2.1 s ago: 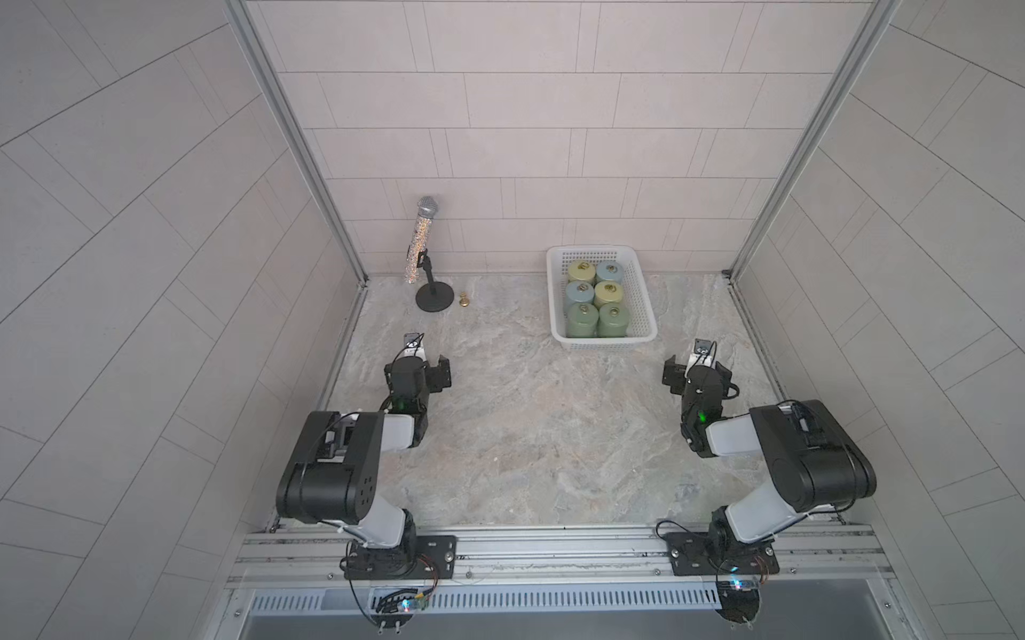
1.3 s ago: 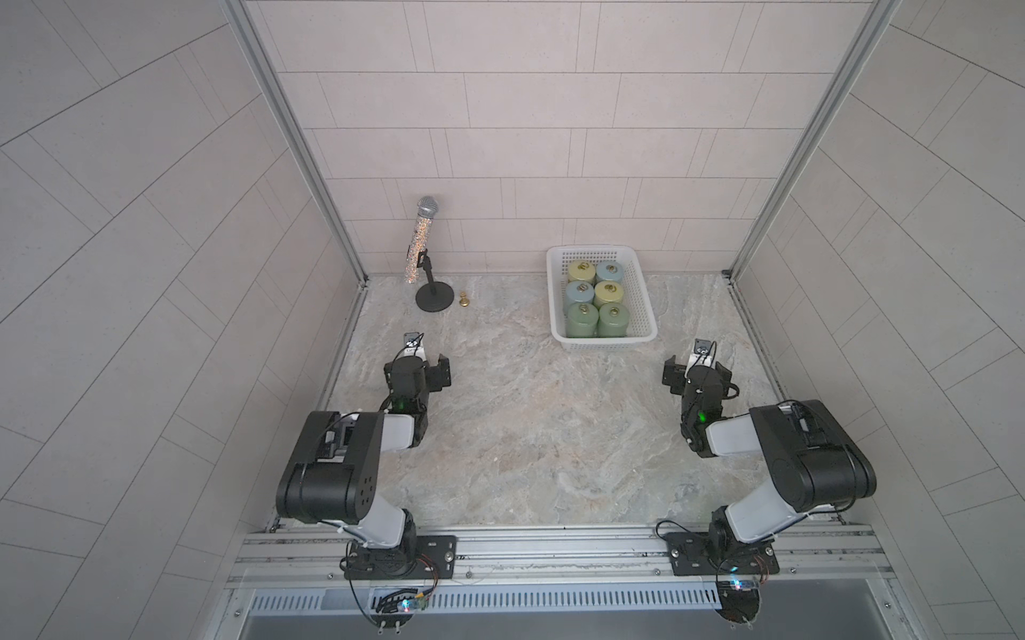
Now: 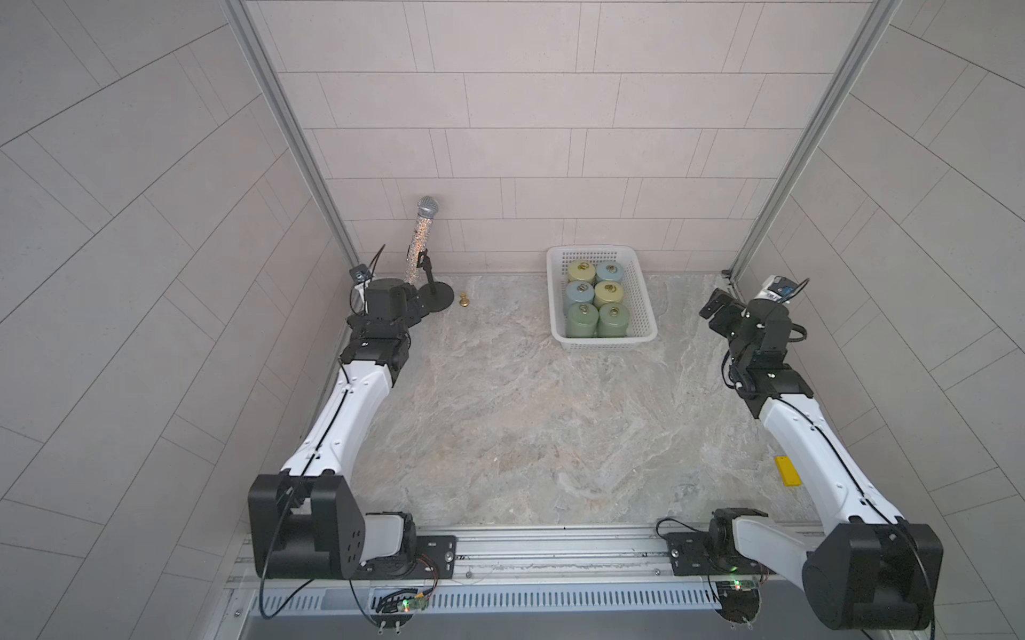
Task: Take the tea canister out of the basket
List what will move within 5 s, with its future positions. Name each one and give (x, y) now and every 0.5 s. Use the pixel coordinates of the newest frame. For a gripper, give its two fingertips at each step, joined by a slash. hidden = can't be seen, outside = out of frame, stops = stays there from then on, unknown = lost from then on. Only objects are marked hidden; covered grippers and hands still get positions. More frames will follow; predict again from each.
white plastic basket: (601, 294) (601, 294) (601, 294) (597, 294) (586, 299) (569, 321) (551, 342) stops
green tea canister: (613, 320) (613, 320) (613, 320) (610, 319) (599, 326) (582, 349) (565, 372) stops
green tea canister: (581, 320) (581, 320) (581, 320) (578, 319) (567, 324) (550, 347) (531, 373) stops
yellow tea canister: (609, 298) (609, 298) (609, 298) (606, 298) (598, 304) (583, 324) (562, 344) stops
blue tea canister: (580, 296) (580, 296) (580, 296) (578, 295) (569, 301) (552, 321) (530, 344) stops
yellow tea canister: (581, 277) (581, 277) (581, 277) (580, 276) (573, 279) (558, 298) (533, 319) stops
blue tea canister: (609, 277) (609, 277) (609, 277) (607, 277) (601, 282) (586, 300) (562, 317) stops
left gripper: (391, 288)/(428, 298) (423, 291)/(452, 317) (480, 327)/(500, 348) (485, 332)/(503, 356) (485, 333)/(502, 358) (484, 336)/(500, 362) (485, 343)/(499, 371) (482, 346)/(495, 375) stops
right gripper: (702, 312)/(724, 293) (677, 309)/(698, 288) (645, 300)/(658, 279) (630, 305)/(640, 285) (620, 315)/(629, 296) (604, 338)/(612, 318) (587, 356)/(593, 335) (579, 360)/(586, 335) (553, 384)/(569, 362) (548, 389)/(573, 370) (547, 389)/(573, 372)

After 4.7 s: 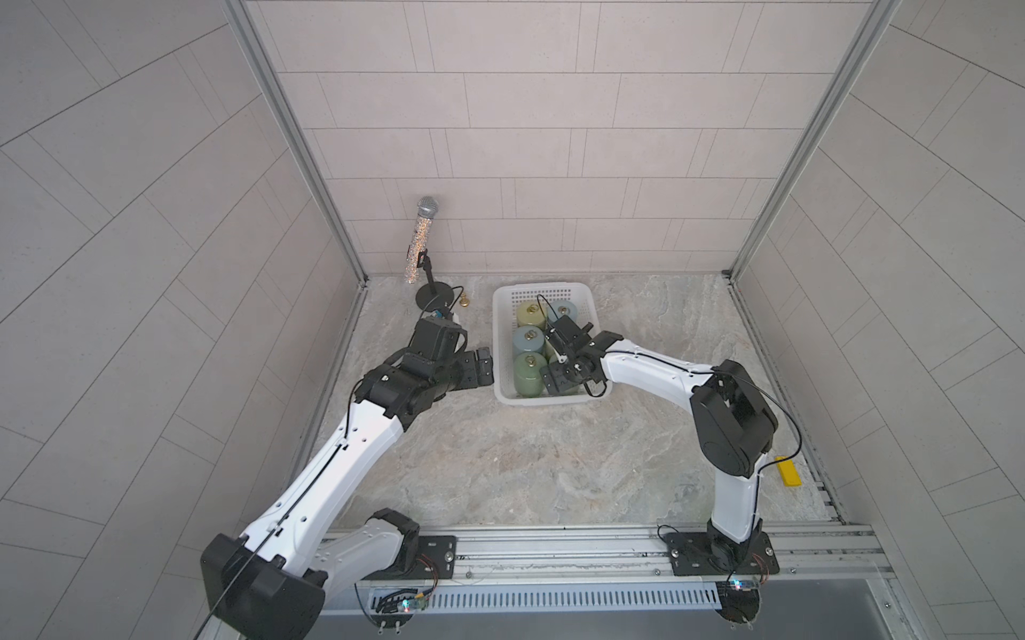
green tea canister: (564, 373) (562, 373) (562, 371) (574, 364) (585, 381) hidden hidden hidden hidden (567, 429) (568, 429)
left gripper: (482, 349)/(493, 378) (481, 350)/(492, 379) (481, 350)/(492, 379) (481, 350)/(492, 379) (484, 350)/(495, 379) (479, 357)/(490, 384) (474, 363)/(485, 389) (474, 365)/(485, 391) (479, 366)/(490, 393) (498, 369)/(505, 398) (516, 369)/(536, 387)
right gripper: (546, 389)/(573, 371) (547, 389)/(573, 372) (551, 387)/(577, 371) (563, 379)/(587, 360) (570, 402)/(596, 379) (562, 431)/(588, 408) (551, 453)/(578, 427) (546, 449)/(577, 423) (553, 442)/(579, 416) (576, 427)/(583, 401) (603, 428)/(589, 397)

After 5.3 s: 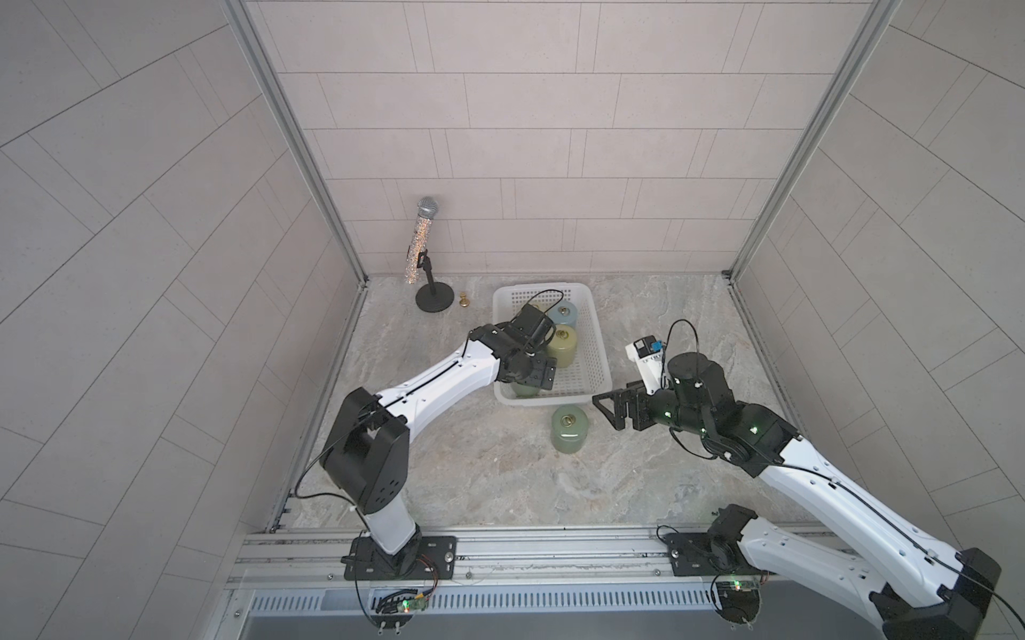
left gripper: (524, 368)/(553, 381) (519, 370)/(554, 378) (516, 371)/(554, 381) (517, 371)/(554, 382) (517, 371)/(553, 382) (511, 373)/(544, 386) (505, 373)/(540, 386) (500, 375)/(535, 388) (499, 392)/(535, 407) (505, 425)/(542, 440) (512, 428)/(549, 444)

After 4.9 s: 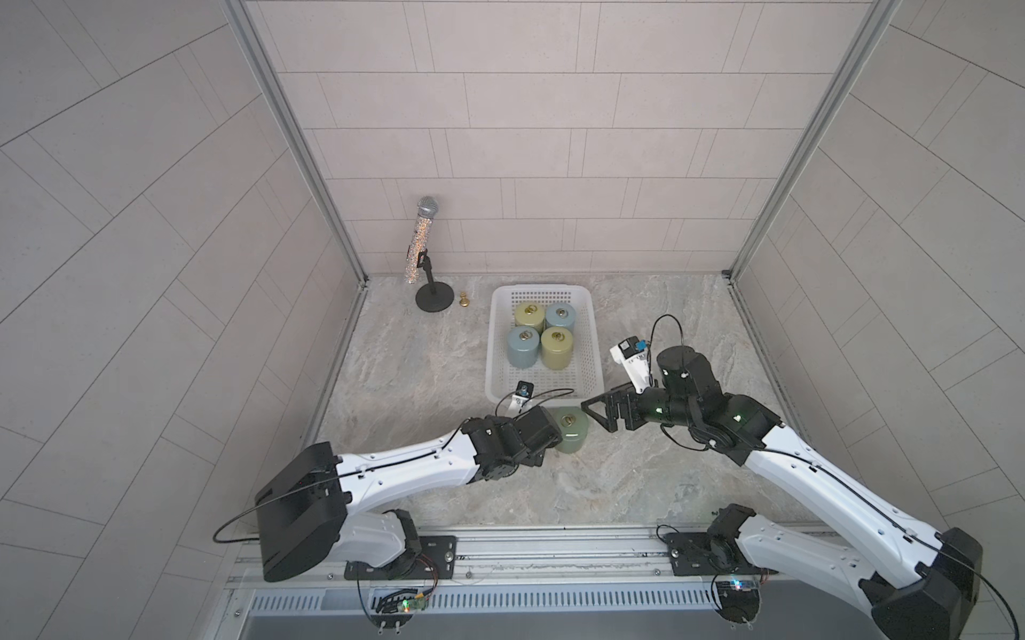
left gripper: (511, 427)/(548, 443) (515, 428)/(552, 444) (516, 426)/(555, 442) (511, 424)/(551, 438) (512, 400)/(536, 421) (508, 363)/(514, 390) (506, 359)/(514, 386) stops
right gripper: (610, 432)/(580, 403) (613, 433)/(582, 403) (612, 432)/(582, 403) (607, 429)/(578, 402) (589, 403)/(570, 378) (559, 381)/(551, 357) (545, 366)/(560, 343) (538, 360)/(565, 342) (538, 362)/(567, 344) (541, 362)/(568, 344) (547, 360)/(573, 341)

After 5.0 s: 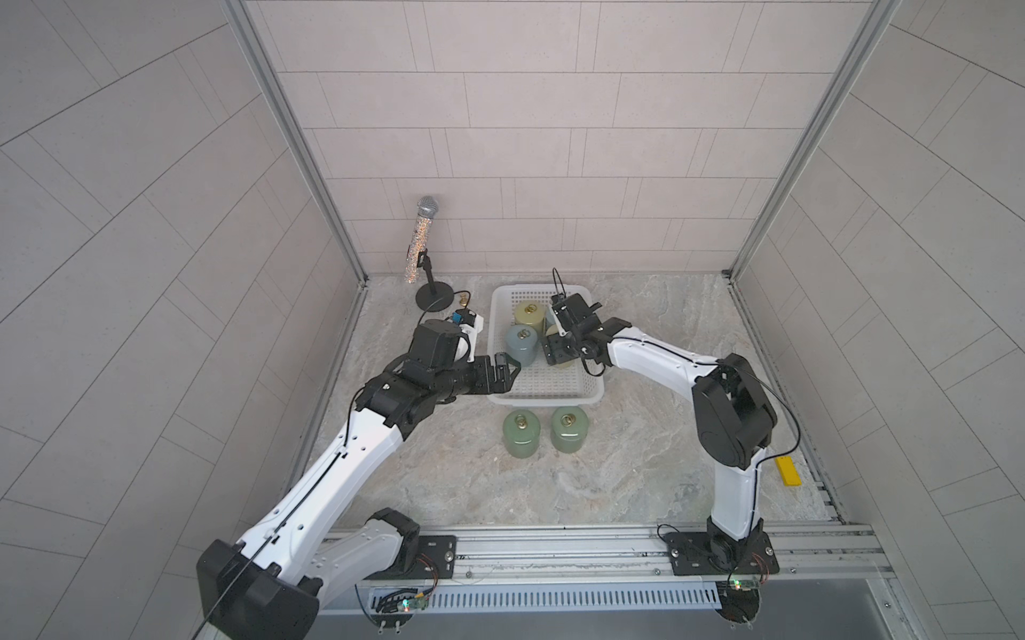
yellow tea canister: (562, 342) (589, 339) (631, 379) (630, 414) (617, 421) stops
left gripper: (509, 354)/(517, 382) (524, 361)/(532, 386) (550, 373)/(559, 397) (553, 371)/(563, 395) (549, 372)/(558, 396) (546, 375)/(556, 400) (546, 376)/(556, 400) (543, 375)/(552, 400) (525, 351)/(541, 373) (519, 342)/(542, 359) (513, 342)/(544, 352)
right gripper: (548, 360)/(573, 341) (575, 361)/(599, 340) (617, 404)/(642, 384) (615, 439)/(641, 418) (603, 442)/(629, 421) (599, 441)/(626, 420) (601, 437)/(628, 414) (601, 423)/(620, 398) (604, 411)/(599, 381) (603, 407)/(591, 376) (602, 408)/(588, 376)

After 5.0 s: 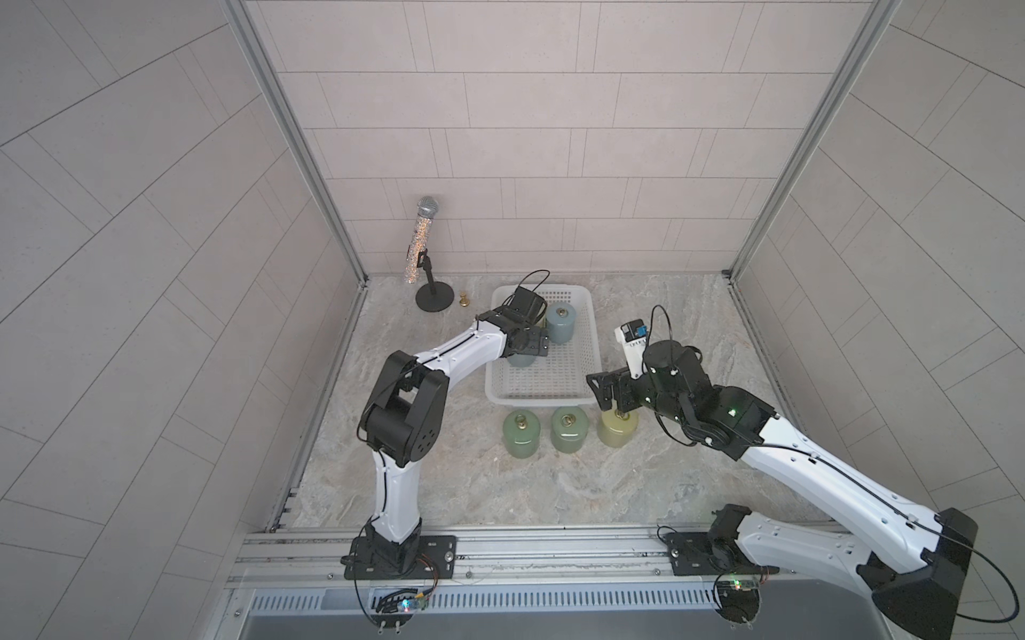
left gripper: (512, 342)/(544, 352) (514, 342)/(546, 352) (512, 346)/(546, 357) (510, 346)/(543, 358) (501, 349)/(534, 362) (475, 354)/(506, 371) (441, 396)/(474, 412) (446, 426)/(480, 442) (458, 427)/(494, 443) stops
right gripper: (602, 408)/(588, 376) (602, 406)/(586, 374) (593, 413)/(573, 384) (591, 413)/(571, 384) (588, 414)/(567, 386) (577, 420)/(554, 394) (560, 426)/(533, 400) stops

